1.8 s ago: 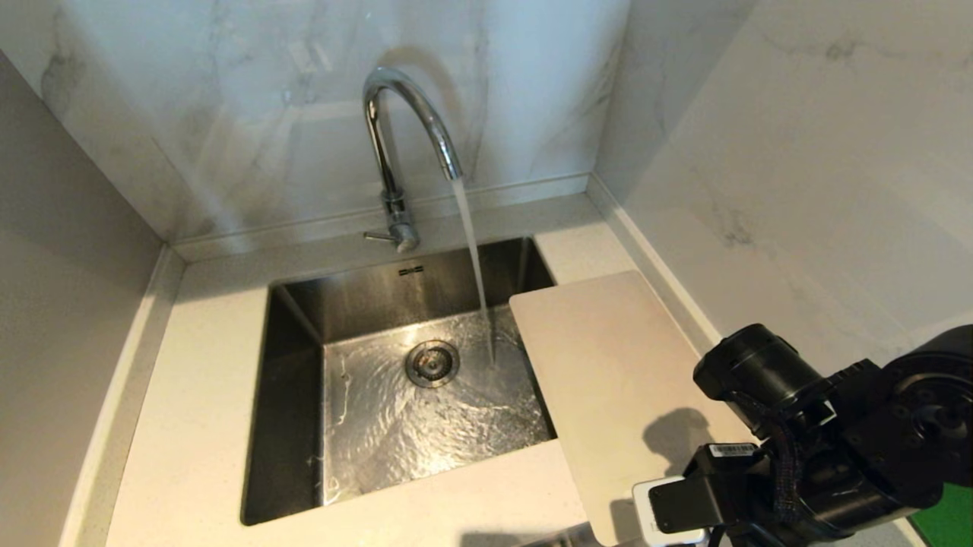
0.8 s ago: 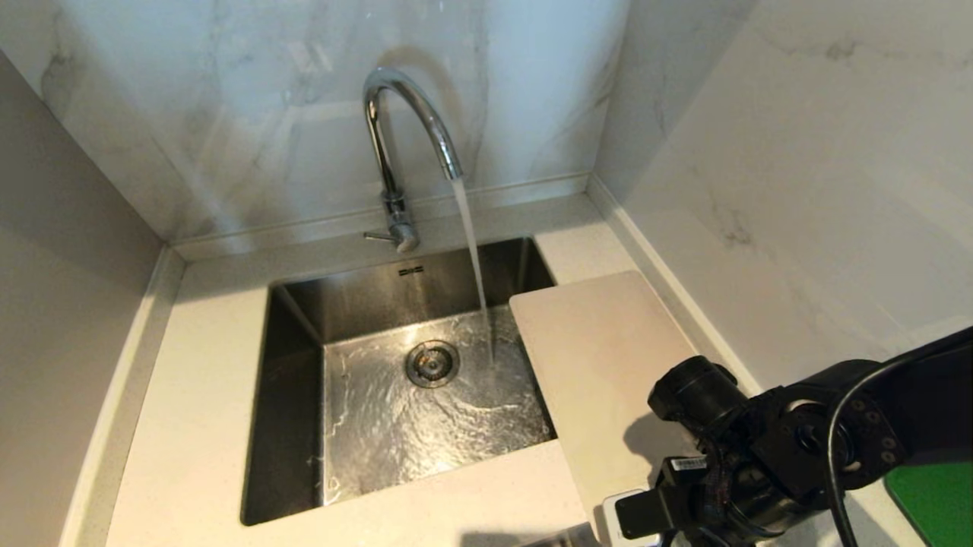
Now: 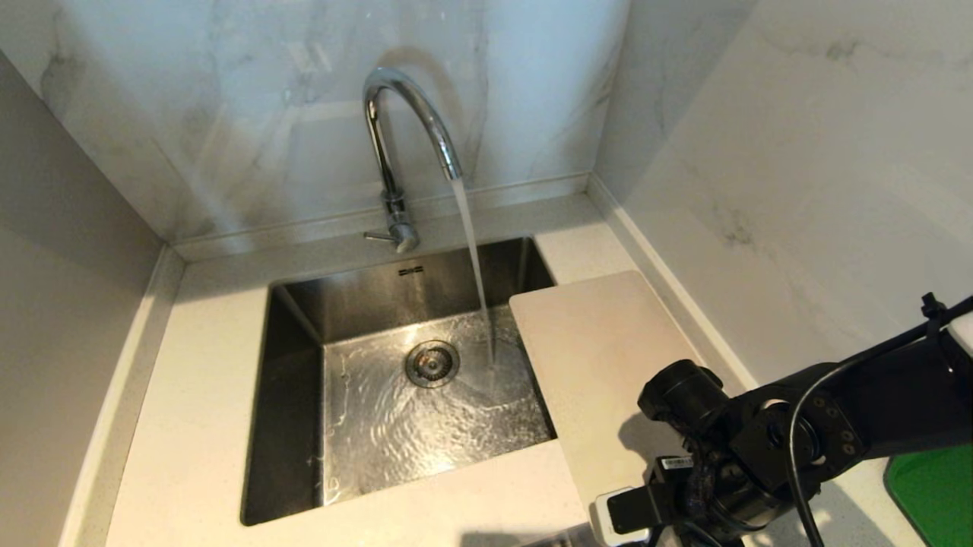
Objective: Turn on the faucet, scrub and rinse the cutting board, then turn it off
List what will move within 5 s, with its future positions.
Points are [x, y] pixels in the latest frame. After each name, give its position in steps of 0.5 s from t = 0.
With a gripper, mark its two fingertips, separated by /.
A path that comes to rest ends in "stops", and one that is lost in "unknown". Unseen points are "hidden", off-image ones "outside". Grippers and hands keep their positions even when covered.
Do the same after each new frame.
beige cutting board: [628, 397] [628, 397] [628, 397] [628, 402] [629, 406] [629, 407] [630, 410] [633, 417] stops
robot's right gripper: outside/[659, 496] outside/[658, 500] outside/[649, 504] outside/[652, 515] outside/[658, 525] outside/[648, 526] outside/[640, 532] outside outside outside outside

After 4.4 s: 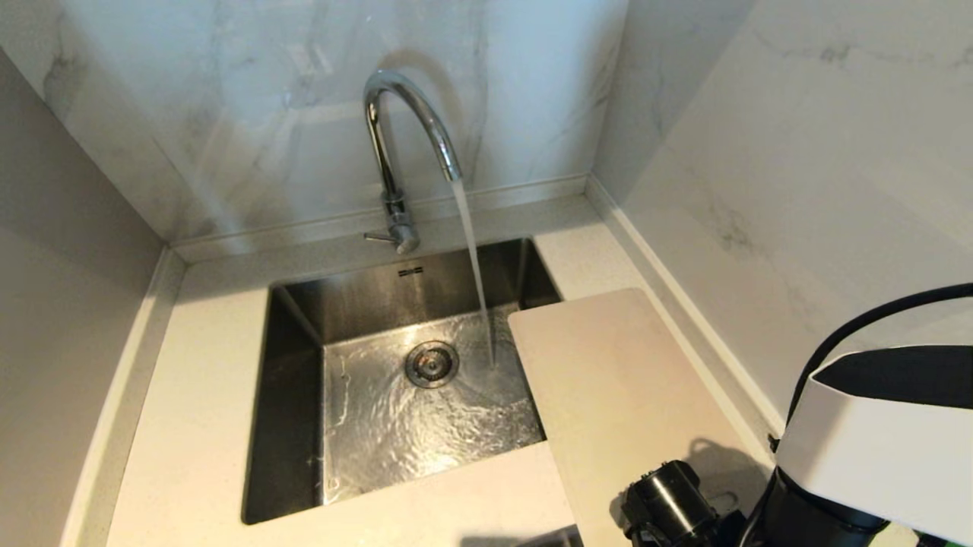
beige cutting board: [632, 422] [632, 422] [631, 426] [631, 427] [631, 427] [627, 437] [628, 444] [627, 439] [626, 433] [624, 424] [620, 407]
robot's right gripper: outside outside outside outside outside outside outside outside outside outside/[647, 534] [649, 515]/[646, 500]

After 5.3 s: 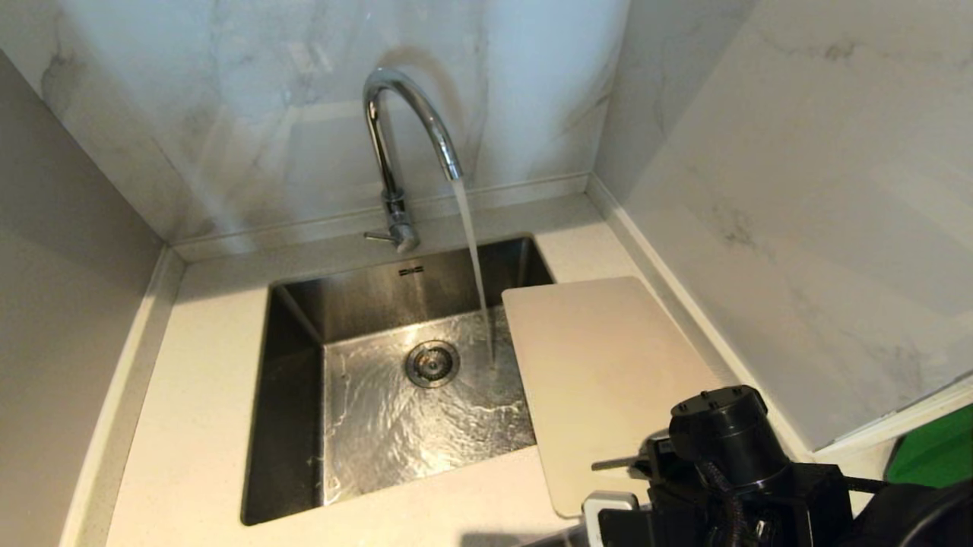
beige cutting board: [619, 389] [617, 374] [615, 361] [613, 348] [617, 311] [613, 368] [603, 412] [566, 425] [524, 434] [492, 444] [470, 457]
robot's right gripper: [648, 488]/[645, 474] [647, 454]/[645, 442] [651, 416]/[649, 407] [639, 403]/[639, 395] [644, 367]/[644, 358] [650, 413]/[649, 405] [653, 465]/[651, 457] [632, 476]/[630, 468] [591, 486]/[588, 477] [569, 511]/[566, 502] [556, 527]/[553, 517]

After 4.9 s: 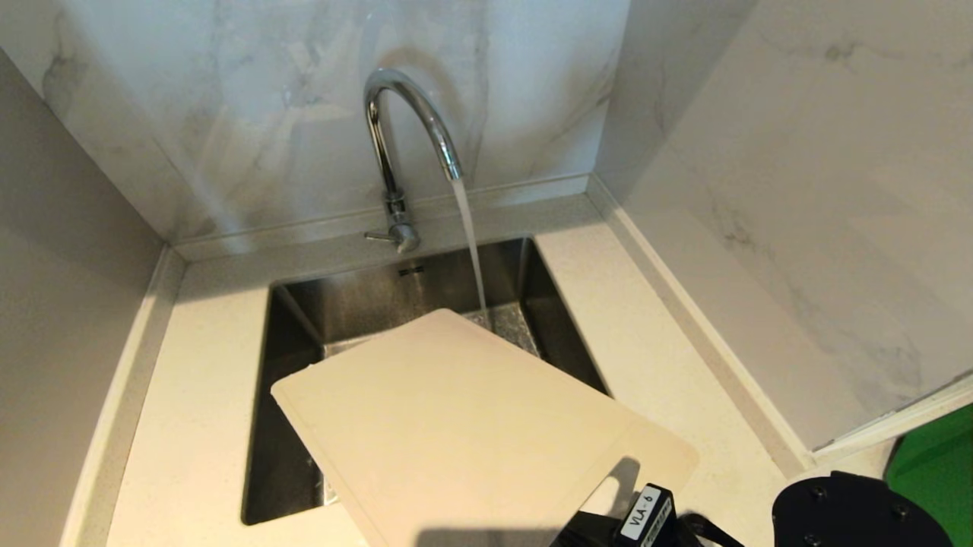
beige cutting board: [473, 454] [461, 458] [448, 454] [444, 444] [460, 438] [457, 438] [455, 438] [461, 436] [485, 431] [509, 426] [523, 402]
robot's right gripper: [557, 523]/[554, 514] [551, 524]/[548, 514] [532, 525]/[531, 514] [527, 530]/[526, 519] [541, 527]/[541, 516] [554, 459]/[553, 449] [532, 467]/[530, 458] [556, 468]/[552, 460] [577, 443]/[571, 438] [596, 420]/[590, 417] [608, 392]/[601, 389]

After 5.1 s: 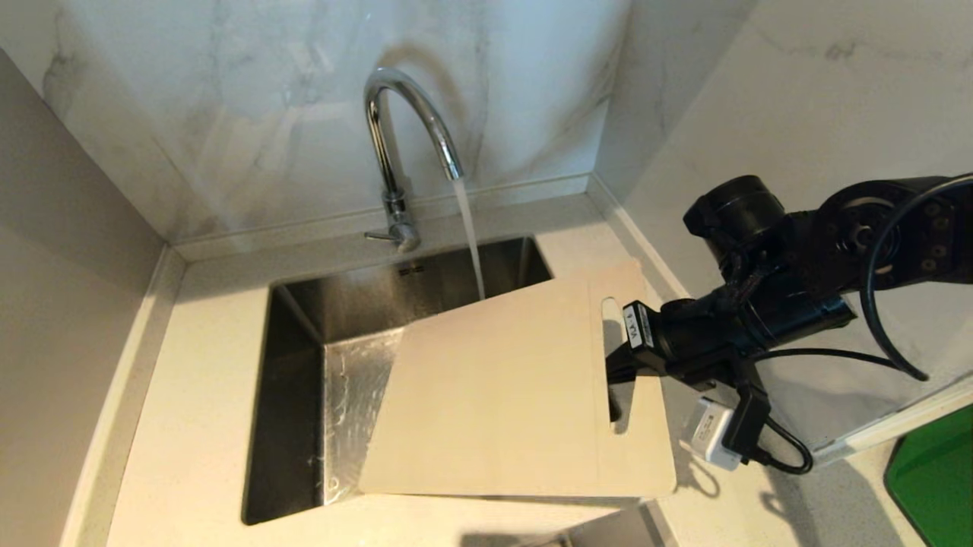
beige cutting board: [525, 391] [537, 335] [512, 325] [500, 311] [483, 303] [465, 308] [452, 311] [439, 319] [427, 327] [420, 365] [420, 401]
robot's right gripper: [607, 381]/[601, 378] [608, 331]/[602, 328] [584, 315]/[578, 312] [572, 304]/[566, 301] [557, 297]/[552, 294] [539, 301]/[534, 298] [525, 303]/[521, 300] [519, 305]/[515, 303] [509, 313]/[504, 310] [500, 342]/[495, 340] [516, 371]/[510, 369]

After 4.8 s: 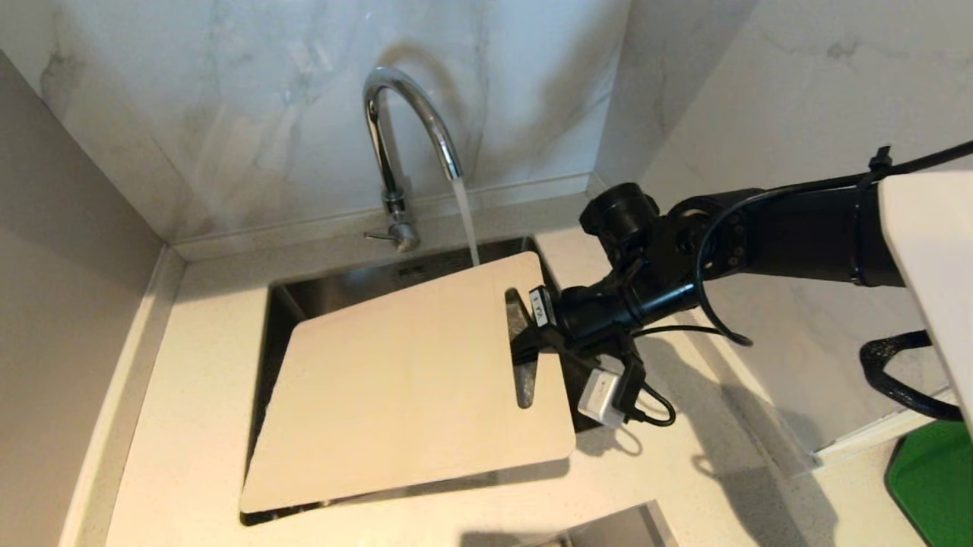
beige cutting board: [415, 391] [423, 414] [428, 436] [427, 435] [424, 431] [423, 428] [421, 425] [423, 425] [432, 424] [444, 425] [441, 423]
yellow and green sponge: hidden hidden hidden hidden hidden hidden [265, 338] [343, 344] [364, 365] [330, 391] [287, 402]
robot's left gripper: outside outside outside outside [32, 335]/[35, 335] [151, 332]/[154, 332] [275, 334]/[277, 335] [350, 331]/[352, 332] [368, 353]/[370, 354] [323, 384]/[325, 384] [281, 406]/[283, 406]
robot's right gripper: [507, 362]/[502, 359] [522, 397]/[517, 394] [523, 408]/[518, 405] [521, 404]/[516, 401] [518, 398]/[513, 395] [517, 397]/[512, 395] [517, 394]/[511, 391] [518, 393]/[513, 391] stops

